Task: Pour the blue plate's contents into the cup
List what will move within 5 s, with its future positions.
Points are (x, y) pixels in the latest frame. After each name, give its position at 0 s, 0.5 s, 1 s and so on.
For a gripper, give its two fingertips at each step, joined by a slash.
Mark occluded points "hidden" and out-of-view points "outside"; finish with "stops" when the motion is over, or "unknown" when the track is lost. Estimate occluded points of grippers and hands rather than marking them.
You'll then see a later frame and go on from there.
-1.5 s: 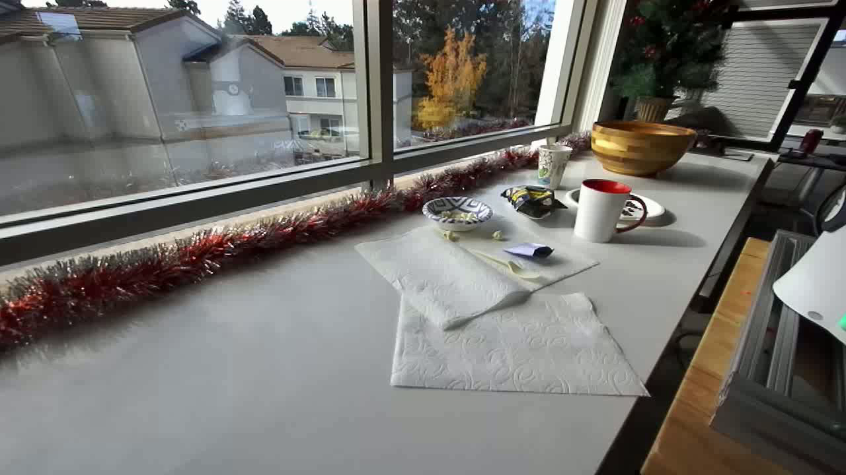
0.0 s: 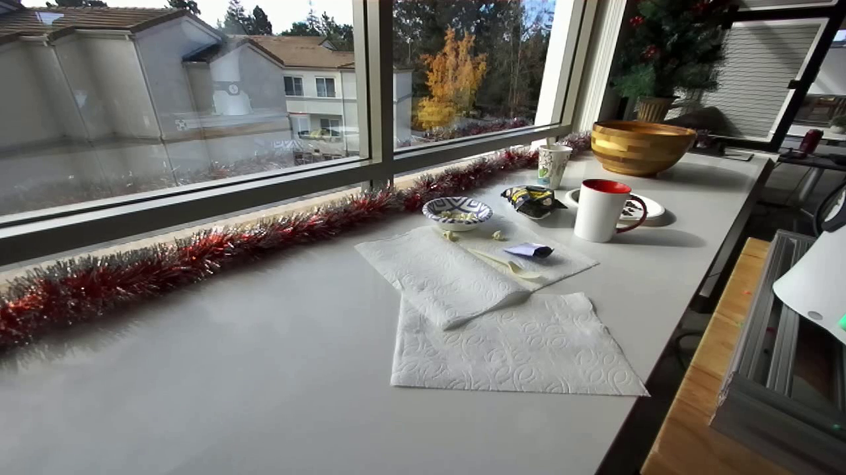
gripper: outside outside (542, 68)/(521, 60) (513, 123)/(493, 109) (501, 146)/(481, 136) (500, 150)/(480, 141) (497, 170)/(477, 161) (492, 187)/(472, 179) (483, 204)/(464, 196) (471, 212)/(458, 205) (460, 212)/(457, 210)

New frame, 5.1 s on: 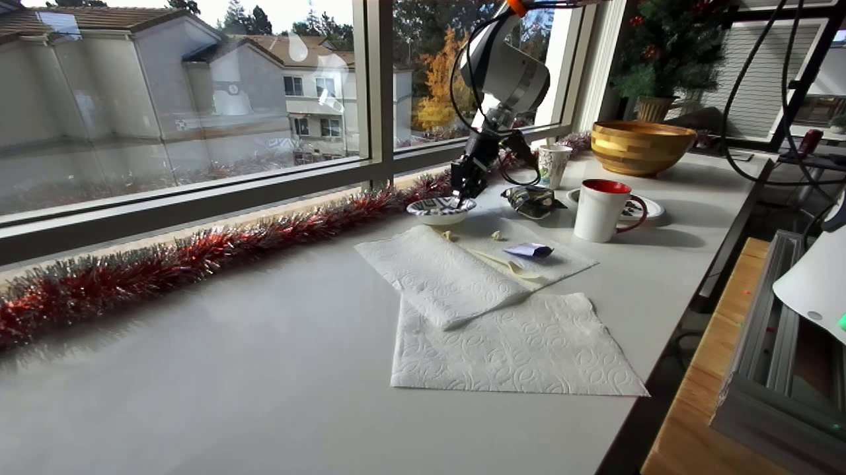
blue patterned paper plate: (442, 210) (454, 176) (467, 143) (484, 112) (517, 91) (549, 94) (560, 104) (560, 107) (560, 117) stops
popcorn pieces: (442, 215) (454, 181) (466, 147) (483, 116) (517, 95) (549, 98) (559, 110) (558, 112) (558, 124) stops
gripper: (459, 211)/(457, 210) (457, 202)/(455, 202) (467, 167)/(466, 166) (503, 107)/(502, 106) (536, 92)/(535, 91) (571, 90)/(569, 90) (579, 99)/(578, 99) (579, 99)/(578, 99) (575, 106)/(574, 106) (570, 103)/(569, 104) (575, 98)/(575, 99)

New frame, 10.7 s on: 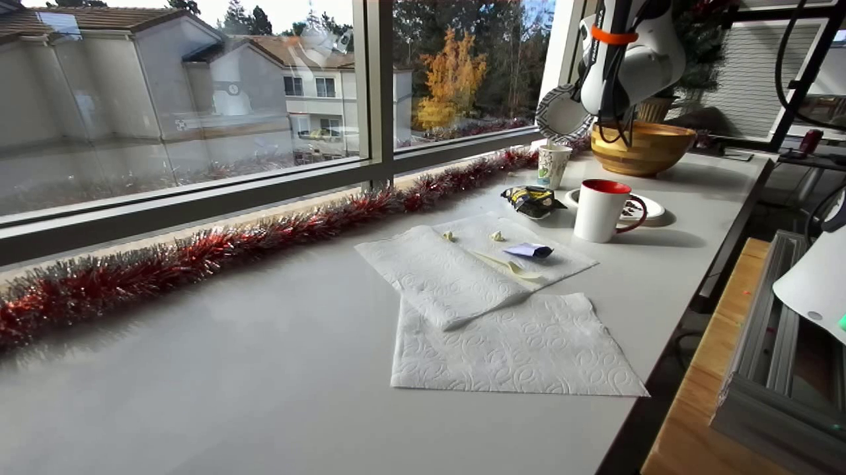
blue patterned paper plate: (564, 112) (563, 106) (563, 105) (563, 104) (558, 91) (548, 86) (536, 112) (526, 160) (517, 201) (510, 199) (489, 192)
gripper: (573, 92)/(572, 93) (573, 84)/(572, 85) (573, 81)/(573, 82) (574, 82)/(573, 84) (576, 62)/(575, 63) (556, 64)/(555, 65) (538, 81)/(538, 82) (521, 152)/(520, 153) (525, 188)/(525, 188) (520, 186)/(519, 187) (503, 185)/(502, 185)

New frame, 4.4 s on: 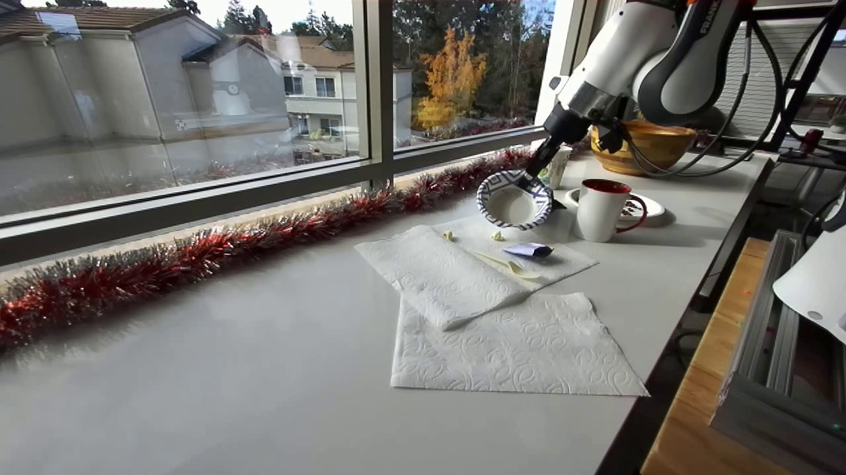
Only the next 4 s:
blue patterned paper plate: (514, 201) (492, 193) (480, 190) (468, 187) (456, 183) (460, 195) (465, 208) stops
gripper: (522, 187)/(521, 187) (505, 185)/(505, 185) (492, 183)/(490, 183) (482, 176)/(480, 175) (477, 185)/(476, 185) (475, 195)/(474, 195) (481, 206)/(481, 205) (483, 187)/(475, 186) (497, 135)/(481, 140)

